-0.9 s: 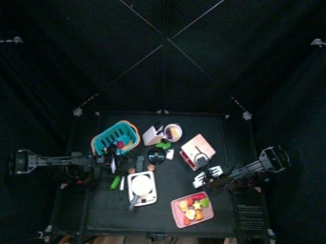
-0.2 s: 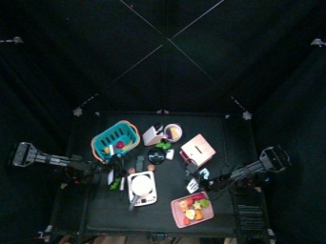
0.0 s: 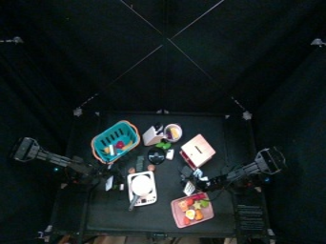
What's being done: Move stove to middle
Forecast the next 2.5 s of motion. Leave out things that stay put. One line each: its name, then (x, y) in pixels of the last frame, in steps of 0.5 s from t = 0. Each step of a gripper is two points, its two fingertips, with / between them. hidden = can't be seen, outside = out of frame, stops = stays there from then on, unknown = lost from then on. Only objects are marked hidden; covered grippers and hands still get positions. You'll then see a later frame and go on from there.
white toy stove: (142, 189) (142, 189) (144, 189) (149, 189) (155, 186) (159, 184)
small white pan with grey handle: (141, 188) (141, 188) (143, 188) (148, 187) (154, 185) (159, 184)
robot's left gripper: (127, 182)/(126, 185) (125, 186)/(126, 189) (131, 187)/(131, 191) (137, 185)/(138, 188) (146, 183)/(146, 187) (148, 180)/(148, 183)
robot's right gripper: (178, 184)/(182, 176) (175, 176)/(175, 175) (169, 180)/(170, 179) (166, 184)/(166, 183) (169, 181)/(169, 180) (172, 178)/(172, 177)

